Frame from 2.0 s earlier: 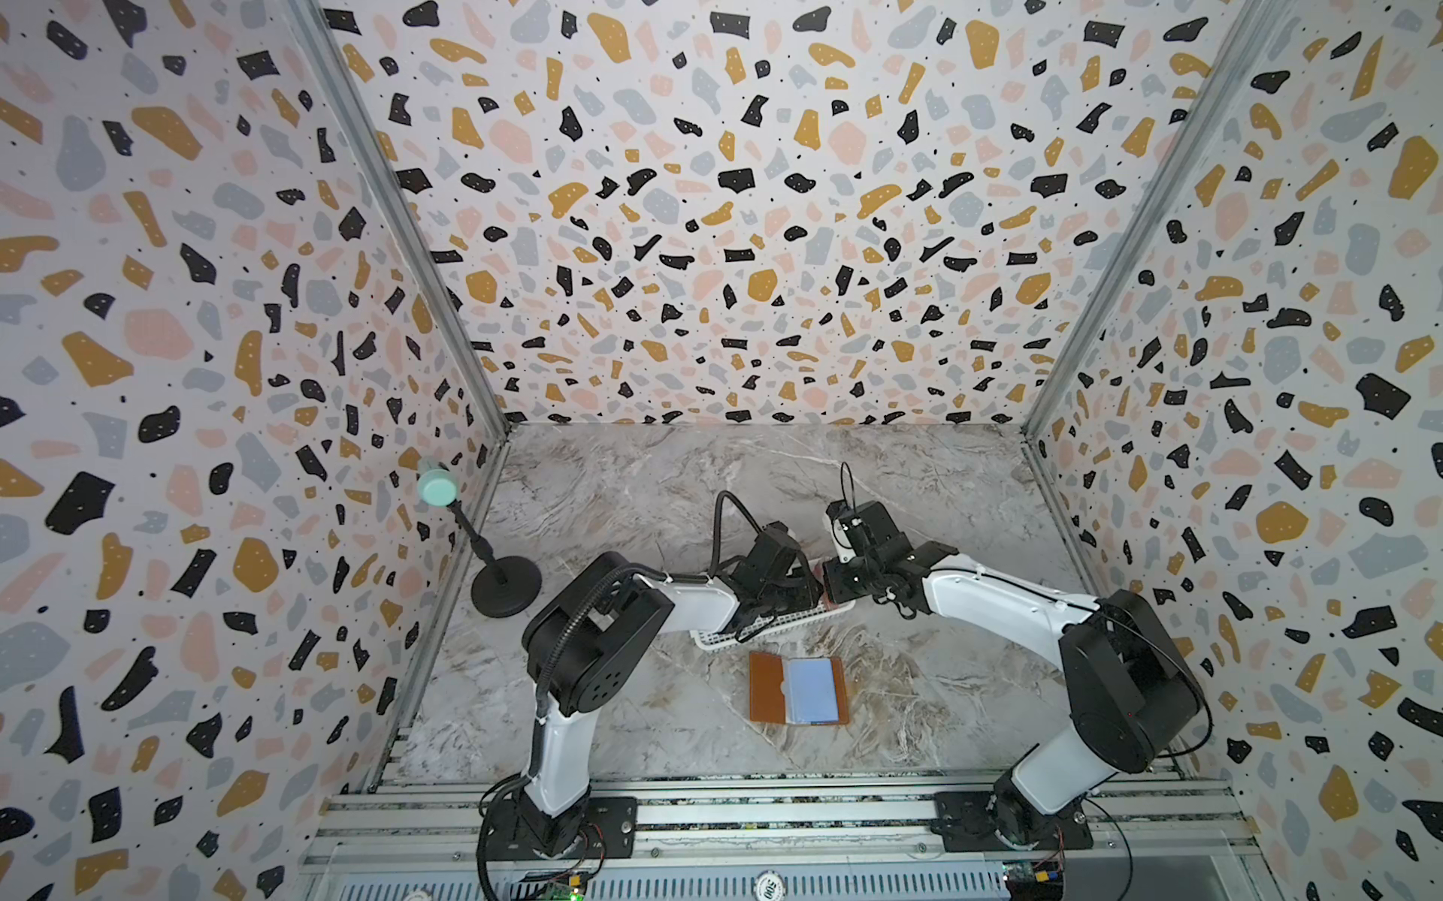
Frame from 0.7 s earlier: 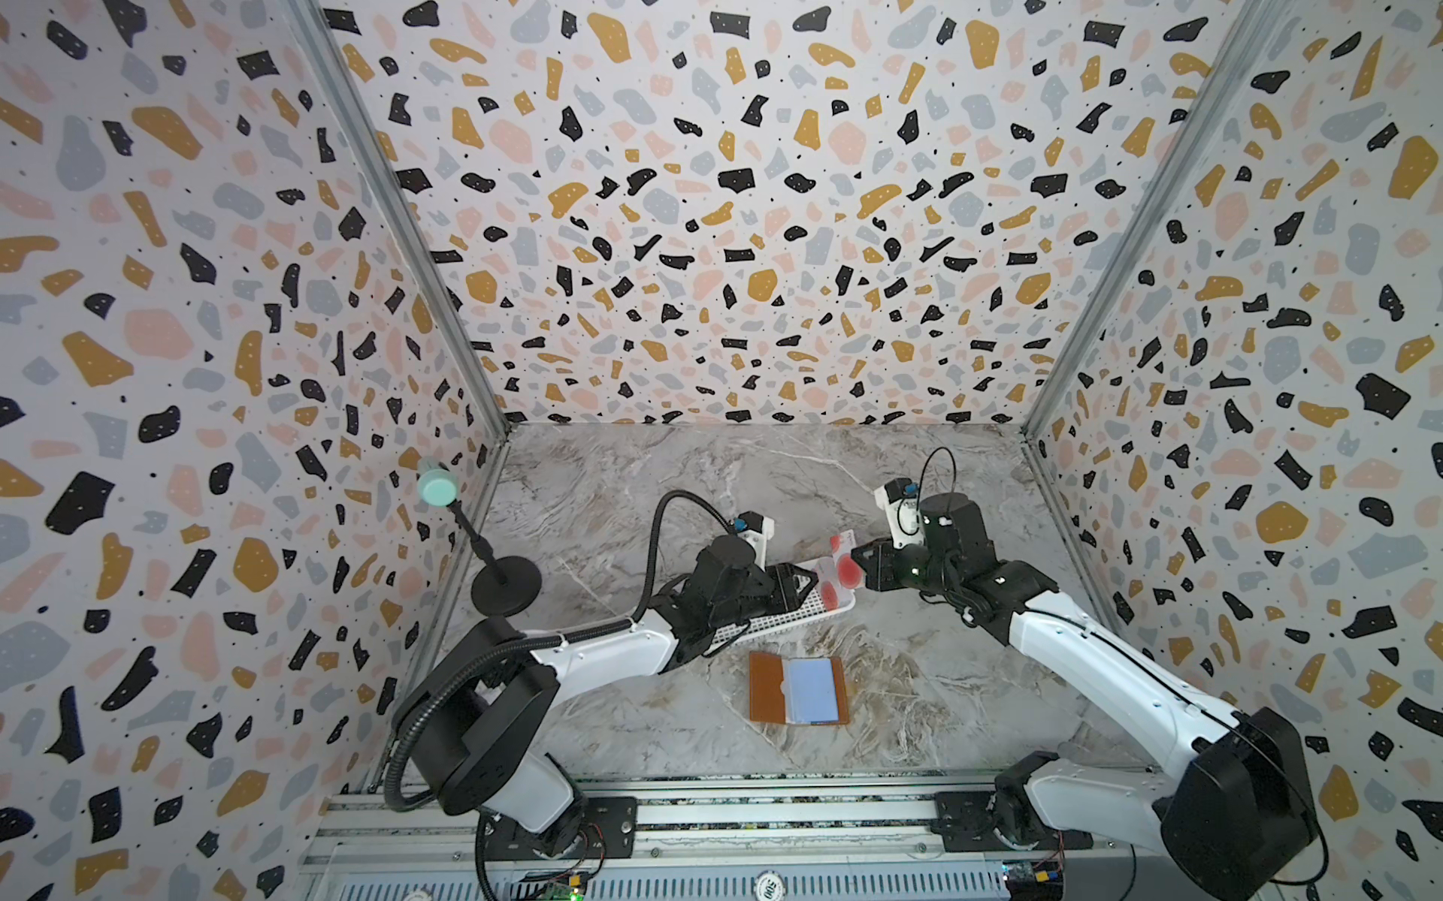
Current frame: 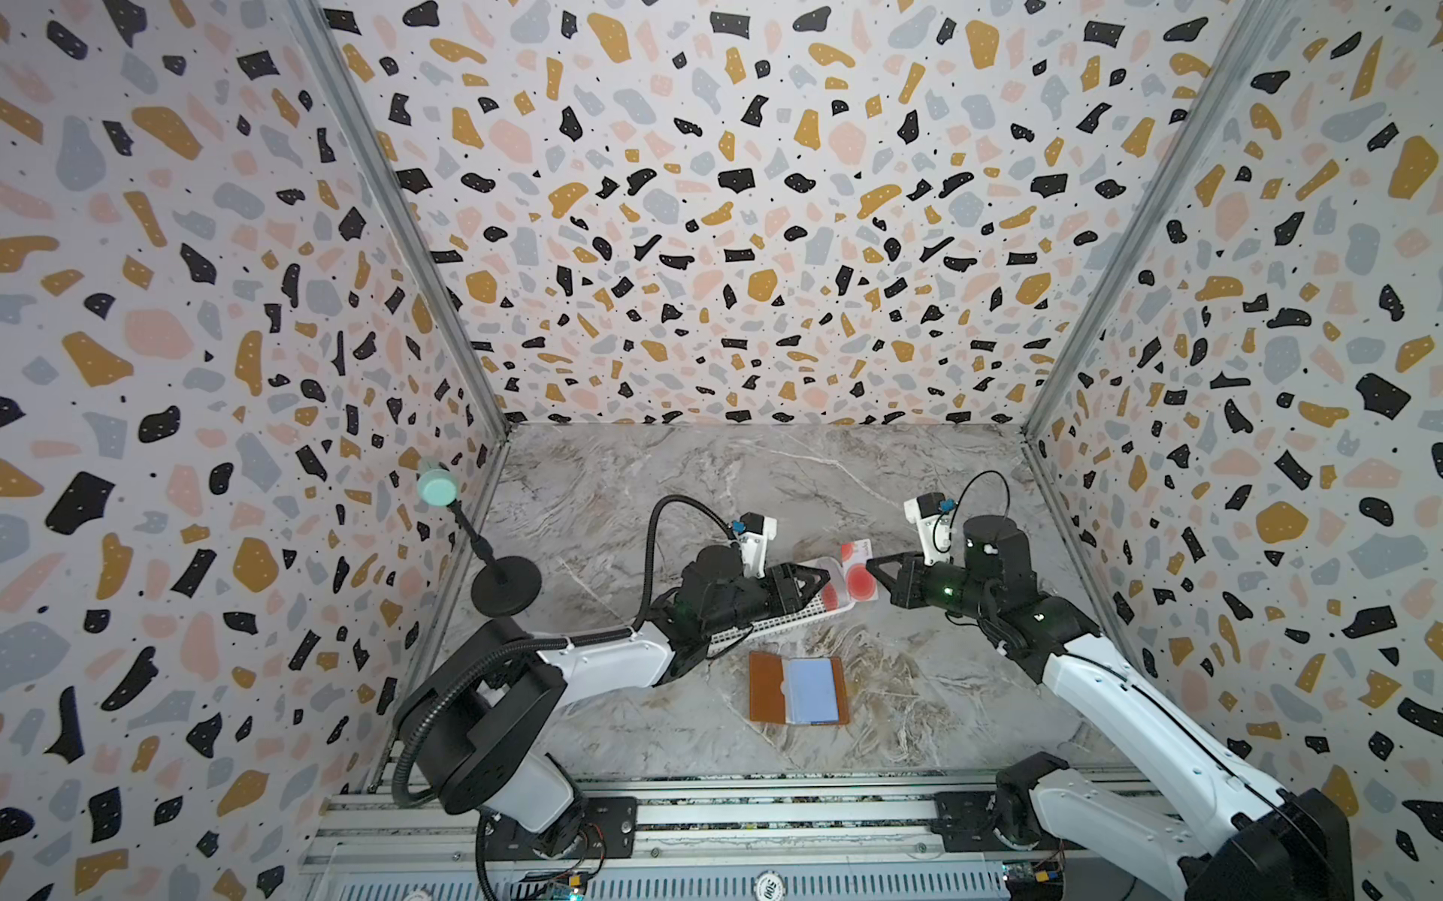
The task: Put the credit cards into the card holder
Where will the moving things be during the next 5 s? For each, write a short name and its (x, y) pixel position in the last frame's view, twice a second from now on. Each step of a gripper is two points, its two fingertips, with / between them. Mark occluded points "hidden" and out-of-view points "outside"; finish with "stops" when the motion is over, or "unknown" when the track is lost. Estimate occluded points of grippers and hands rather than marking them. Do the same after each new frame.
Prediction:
red and white credit card: (857, 570) (848, 570) (842, 571) (839, 574) (815, 602) (801, 644) (796, 676) (793, 686) stops
robot's left gripper: (815, 580)/(828, 577) (826, 577)/(836, 575) (834, 572)/(837, 571) (833, 577)/(833, 577) (817, 592)/(818, 591) (792, 651)/(793, 650) (792, 678)/(793, 678) (790, 685)/(790, 685) (781, 690)/(782, 690) stops
robot's right gripper: (873, 562)/(873, 562) (866, 561)/(866, 561) (862, 566)/(862, 566) (861, 566)/(861, 566) (855, 582)/(860, 581) (820, 668)/(829, 666) (825, 700)/(835, 699) stops

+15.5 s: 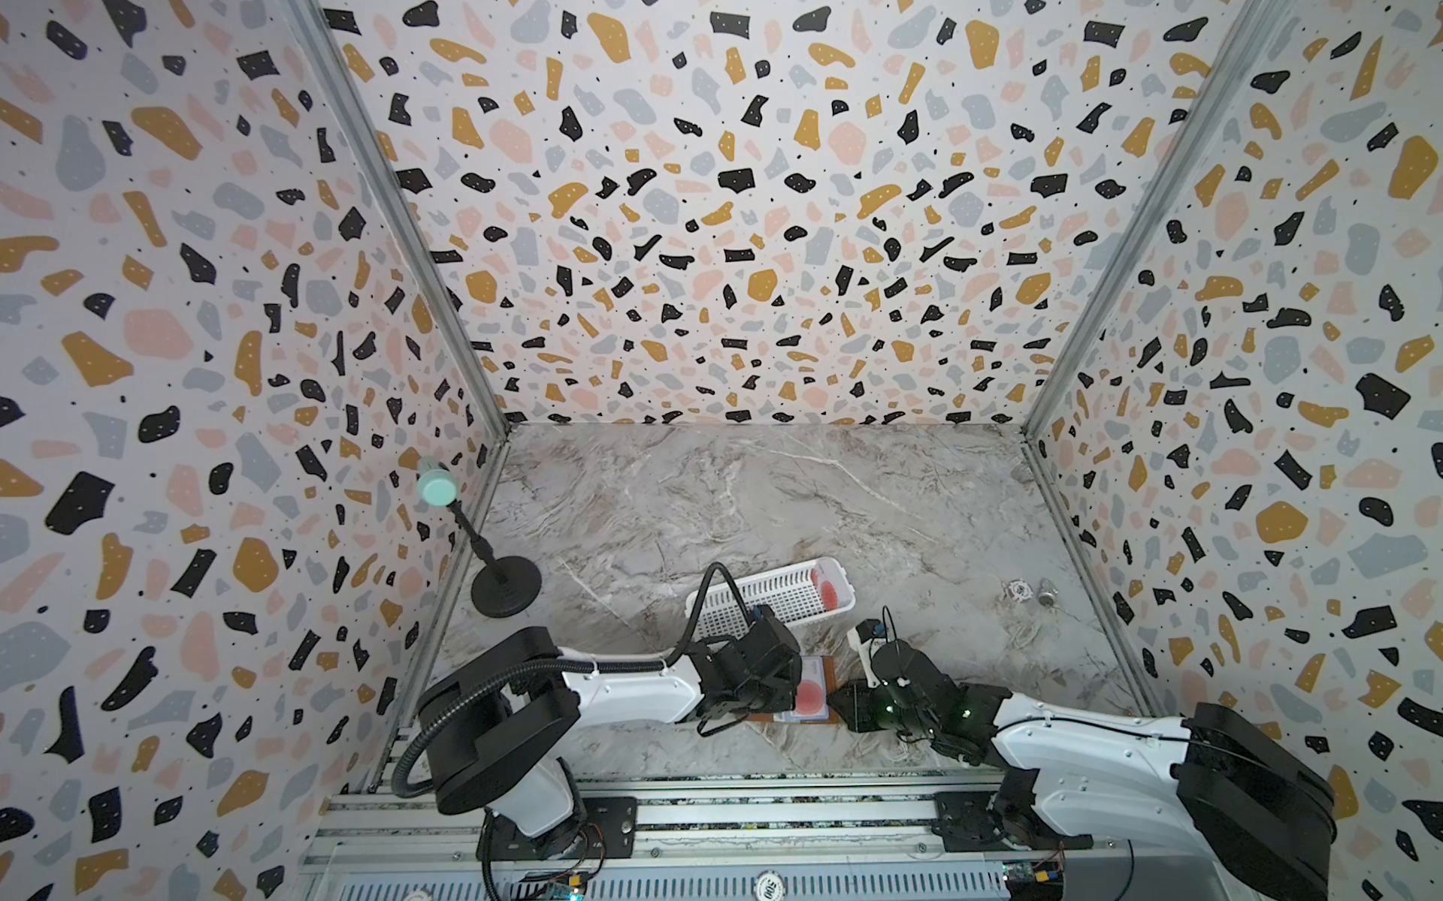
red and white credit card: (807, 692) (807, 692) (807, 692) (807, 692) (803, 692) (795, 692) (788, 690) (784, 687) (778, 686) (772, 685) (764, 684)
robot's right gripper: (826, 695)/(832, 695) (821, 694)/(828, 694) (819, 695)/(826, 695) (815, 692)/(821, 692) (810, 685)/(816, 685) (792, 682)/(802, 681) (785, 683)/(797, 680) (781, 683)/(795, 679) (770, 685)/(786, 681) (760, 691)/(777, 685) (751, 699)/(770, 690)

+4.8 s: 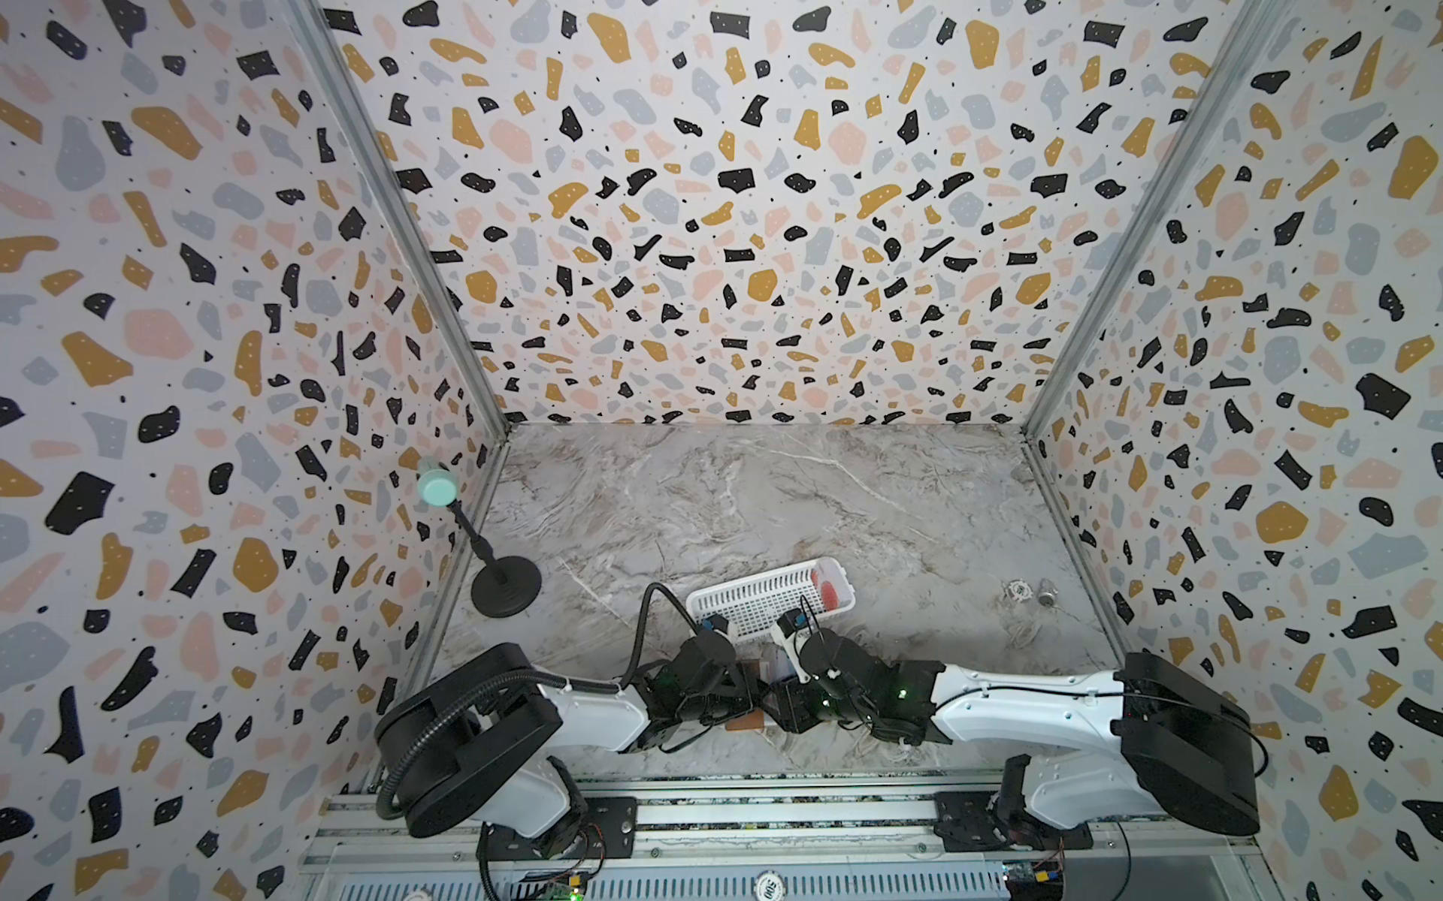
red and white credit card: (769, 685) (758, 683) (745, 685) stops
robot's left gripper: (765, 690)/(766, 689) (754, 687)/(755, 687) (745, 689)/(746, 688) (725, 688)/(731, 685) (702, 668)/(713, 663) (737, 668)/(747, 666) (733, 688)/(741, 686) (773, 632)/(782, 631) (797, 602)/(807, 602) (806, 592)/(815, 592) (798, 602)/(808, 601)
robot's right gripper: (755, 696)/(774, 688) (749, 699)/(766, 691) (763, 690)/(780, 684) (778, 689)/(796, 684) (790, 671)/(808, 667) (818, 641)/(837, 637) (824, 632)/(842, 629) (848, 597)/(870, 595) (839, 588)/(865, 584) (831, 585)/(858, 582) (828, 587)/(850, 586)

